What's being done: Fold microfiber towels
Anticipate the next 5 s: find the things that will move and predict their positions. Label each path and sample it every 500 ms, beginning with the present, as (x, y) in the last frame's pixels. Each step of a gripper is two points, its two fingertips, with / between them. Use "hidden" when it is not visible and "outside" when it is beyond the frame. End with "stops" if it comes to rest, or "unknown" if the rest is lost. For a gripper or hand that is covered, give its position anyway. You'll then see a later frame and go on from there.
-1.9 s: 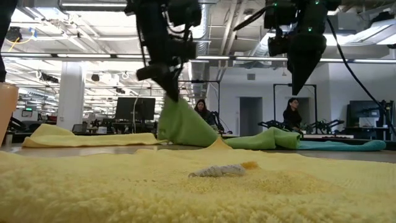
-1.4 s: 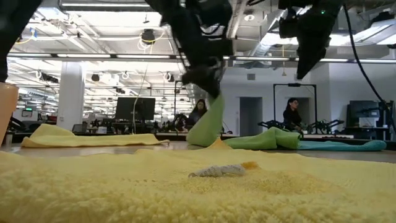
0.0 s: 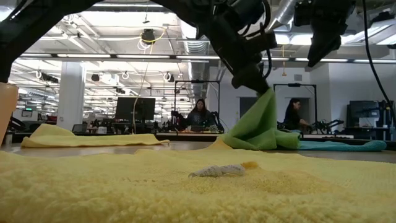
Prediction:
green microfiber towel: (261, 129) (263, 128) (264, 127) (266, 125) (268, 128) (268, 131) (269, 134) (269, 138) stops
robot's left gripper: (271, 94)/(271, 94) (280, 90)/(280, 91) (280, 89)/(281, 92) (280, 83)/(280, 85) (275, 94)/(273, 96) (273, 107)/(271, 109) (260, 133)/(259, 134) (233, 101)/(234, 97) (209, 97)/(211, 90) (217, 124)/(224, 117) (217, 132)/(225, 127)

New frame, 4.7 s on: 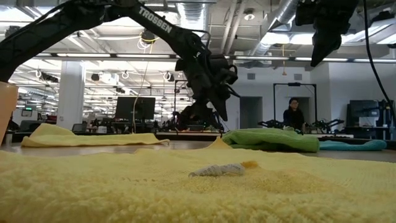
green microfiber towel: (270, 140) (270, 140) (270, 140) (270, 140) (278, 140) (288, 141) (285, 140) (269, 132) (239, 115) (188, 85) (148, 48)
robot's left gripper: (218, 128)/(225, 122) (218, 132)/(227, 127) (217, 136)/(226, 133) (217, 148)/(226, 145) (224, 147)/(233, 143) (244, 149)/(253, 142) (248, 147)/(249, 146) (249, 121)/(249, 120) (222, 85)/(222, 85) (180, 48)/(180, 48) (141, 9)/(141, 9)
robot's right gripper: (314, 59)/(313, 67) (314, 59)/(312, 67) (314, 59)/(312, 67) (314, 60)/(313, 67) (314, 60)/(313, 67) (313, 60)/(312, 67) (313, 60)/(312, 67) (313, 60)/(312, 67) (313, 60)/(312, 67) (313, 60)/(312, 67) (299, 54)/(299, 62)

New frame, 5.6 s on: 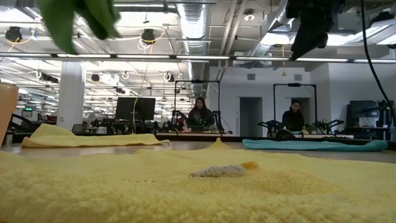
green microfiber towel: (77, 3) (28, 5) hidden (5, 31) hidden hidden hidden hidden hidden hidden hidden
robot's right gripper: (292, 51)/(293, 59) (289, 49)/(290, 57) (286, 47)/(287, 56) (284, 46)/(286, 55) (283, 45)/(285, 54) (283, 45)/(285, 54) (279, 42)/(281, 52) (278, 42)/(281, 51) (278, 41)/(281, 51) (278, 41)/(281, 51) (271, 36)/(271, 45)

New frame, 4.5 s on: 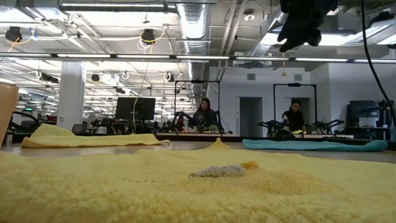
yellow microfiber towel: (87, 139) (87, 139) (87, 139) (87, 139) (87, 139) (87, 139) (88, 139) (92, 136) (103, 129) (113, 123) (121, 120)
robot's left gripper: outside outside outside/(4, 61) (36, 111)/(42, 114) (33, 134)/(39, 139) (20, 142)/(26, 148) (28, 147)/(29, 150) (59, 138)/(59, 138) (97, 102)/(97, 102) (119, 77)/(119, 77) (127, 75)/(127, 75)
robot's right gripper: (278, 41)/(281, 51) (271, 36)/(271, 45) (270, 34)/(270, 43) (271, 31)/(270, 41) (271, 30)/(270, 40) (272, 31)/(270, 41) (272, 31)/(270, 41) (272, 34)/(268, 42) (235, 66)/(228, 68) (193, 89)/(187, 85) (175, 87)/(168, 83)

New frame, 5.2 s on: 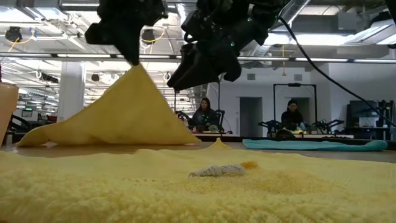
yellow microfiber towel: (124, 119) (134, 110) (142, 95) (139, 93) (156, 95) (178, 98) (192, 98) (196, 102) (198, 94) (202, 96) (203, 100)
robot's left gripper: (136, 66)/(136, 66) (144, 37)/(144, 37) (132, 8)/(132, 8) (128, 2)/(128, 2) (127, 8)/(127, 8) (135, 41)/(135, 41) (150, 47)/(150, 47) (140, 58)/(140, 58) (156, 50)/(156, 50) (160, 45)/(160, 45) (143, 56)/(143, 56)
robot's right gripper: (176, 88)/(169, 84) (179, 92)/(173, 88) (197, 109)/(190, 105) (203, 114)/(198, 112) (222, 109)/(222, 109) (232, 82)/(232, 81) (248, 80)/(248, 80) (254, 76)/(254, 76) (250, 71)/(250, 71) (257, 66)/(257, 66) (272, 81)/(272, 81)

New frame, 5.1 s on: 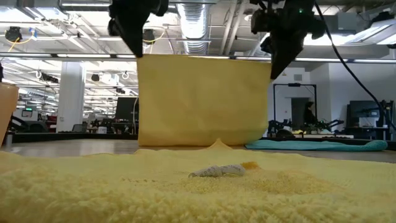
yellow microfiber towel: (203, 100) (204, 113) (204, 120) (204, 122) (205, 129) (206, 139) (206, 141) (206, 141) (207, 140) stops
robot's left gripper: (138, 58)/(138, 58) (130, 83)/(130, 83) (141, 91)/(141, 91) (145, 94)/(145, 94) (141, 94)/(146, 94) (164, 90)/(167, 88) (157, 119)/(158, 120) (151, 131)/(152, 132) (155, 133)/(157, 133) (153, 136)/(155, 136) (174, 135)/(177, 135)
robot's right gripper: (274, 78)/(274, 79) (282, 95)/(282, 95) (269, 109)/(269, 109) (262, 110)/(262, 110) (258, 109)/(257, 107) (255, 101)/(253, 100) (255, 100)/(254, 100) (252, 99)/(252, 99) stops

